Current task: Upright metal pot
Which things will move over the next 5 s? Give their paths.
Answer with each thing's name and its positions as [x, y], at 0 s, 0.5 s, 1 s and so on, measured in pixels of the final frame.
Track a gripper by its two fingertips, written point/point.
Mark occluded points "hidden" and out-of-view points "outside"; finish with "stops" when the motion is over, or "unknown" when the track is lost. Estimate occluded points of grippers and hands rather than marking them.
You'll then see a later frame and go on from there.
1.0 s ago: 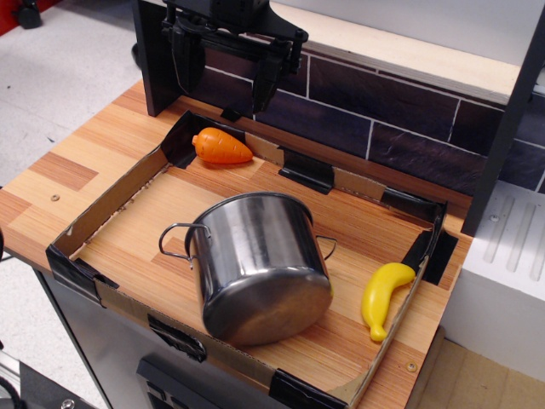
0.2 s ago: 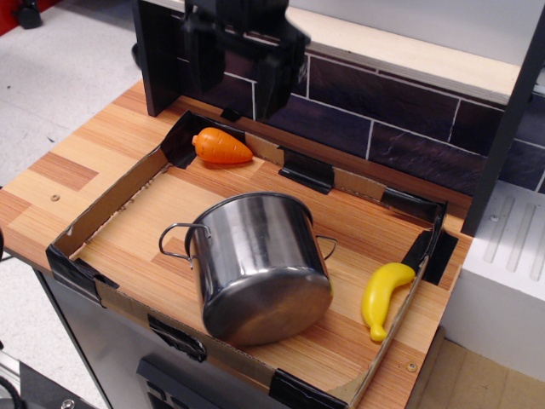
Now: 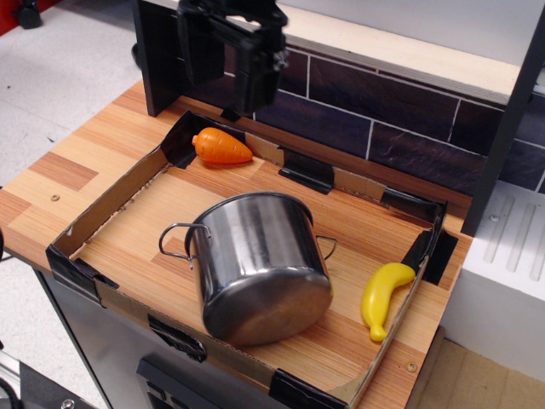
stainless steel pot: [258, 266] [258, 266] [258, 266] [258, 266] [258, 266] [267, 265] [267, 212] [275, 213] [282, 210] [269, 219] [250, 222]
black robot gripper: [198, 84]/[249, 113] [191, 108]/[205, 150] [207, 171]/[179, 240] [206, 194]/[180, 258] [204, 216]/[184, 269] [208, 229]/[201, 246] [205, 179]/[201, 189] [210, 168]/[207, 177] [221, 168]/[218, 177] [208, 179]/[199, 199] [200, 160]/[174, 222]

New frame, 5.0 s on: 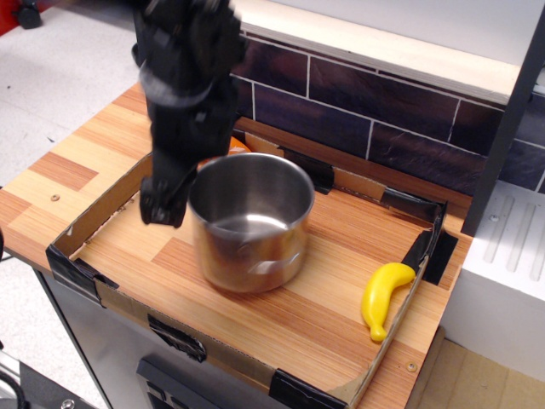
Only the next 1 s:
black robot gripper: [200, 160]/[174, 222] [186, 89]/[163, 151] [172, 17]/[152, 80]

